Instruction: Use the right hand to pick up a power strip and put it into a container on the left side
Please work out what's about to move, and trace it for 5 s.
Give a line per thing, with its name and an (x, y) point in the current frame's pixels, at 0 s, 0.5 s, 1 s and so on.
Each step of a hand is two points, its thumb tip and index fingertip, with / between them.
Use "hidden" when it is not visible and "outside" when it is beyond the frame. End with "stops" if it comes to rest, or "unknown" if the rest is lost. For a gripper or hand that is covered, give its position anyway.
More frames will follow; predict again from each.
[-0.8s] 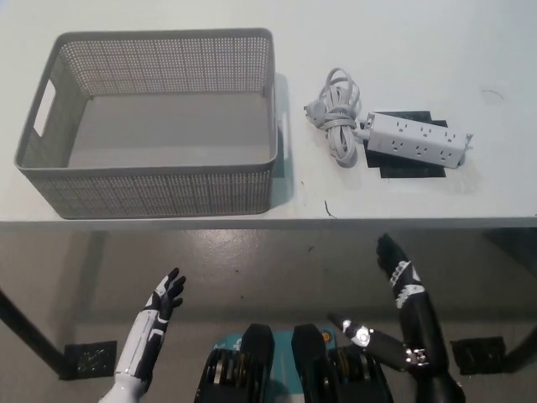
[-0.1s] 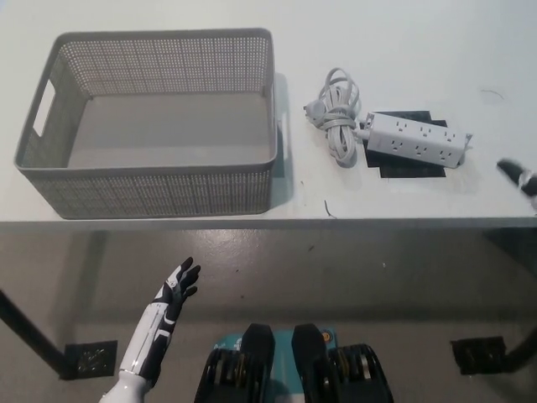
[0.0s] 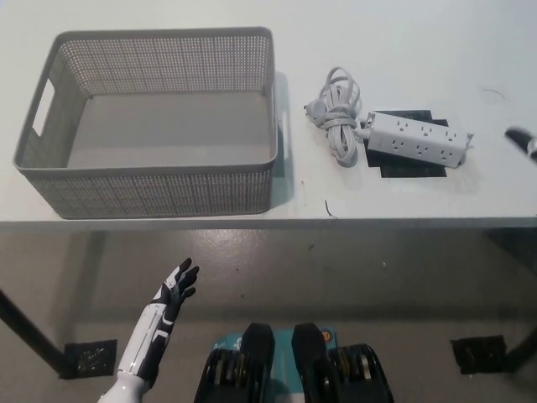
white power strip with bundled cord: (389, 130) (389, 130) (389, 130) (389, 130) (389, 130) (389, 130) (389, 130) (389, 126) (395, 117) (393, 122) (385, 132)
left robot hand: (176, 287)/(189, 259) (175, 297)/(188, 270) (173, 303)/(186, 275) (168, 307)/(182, 280) (165, 307)/(178, 281) (166, 308)/(180, 280) (173, 309)/(188, 280) (182, 312)/(193, 275) (183, 304)/(194, 263) (184, 299)/(195, 258) (185, 298)/(196, 257)
right robot hand: (506, 133)/(535, 67) (451, 10)/(482, 4) (400, 40)/(412, 0) (388, 73)/(388, 14) (391, 108)/(384, 41) (395, 150)/(387, 84) (389, 172)/(384, 106) (384, 137)/(399, 86) (390, 110)/(418, 72) (392, 112)/(411, 80) (384, 116)/(404, 97)

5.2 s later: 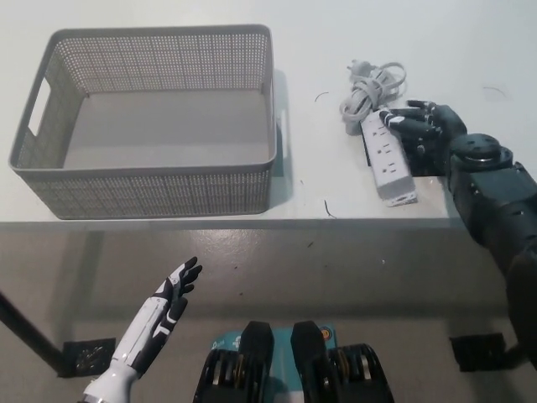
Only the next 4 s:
white power strip with bundled cord: (383, 134) (400, 110) (388, 92) (315, 28) (189, 84) (150, 150) (158, 150) stops
left robot hand: (185, 298)/(196, 257) (186, 297)/(196, 256) (187, 304)/(196, 264) (188, 313)/(198, 272) (191, 318)/(200, 276) (194, 319)/(202, 277) (198, 322)/(206, 280) (199, 322)/(206, 281) (200, 324)/(207, 285)
right robot hand: (381, 115)/(407, 102) (412, 86)/(413, 107) (407, 76)/(386, 88) (317, 25)/(326, 25) (216, 2)/(239, 0) (153, 10)/(173, 1) (159, 35)/(186, 3) (289, 0)/(319, 0) (345, 138)/(387, 62)

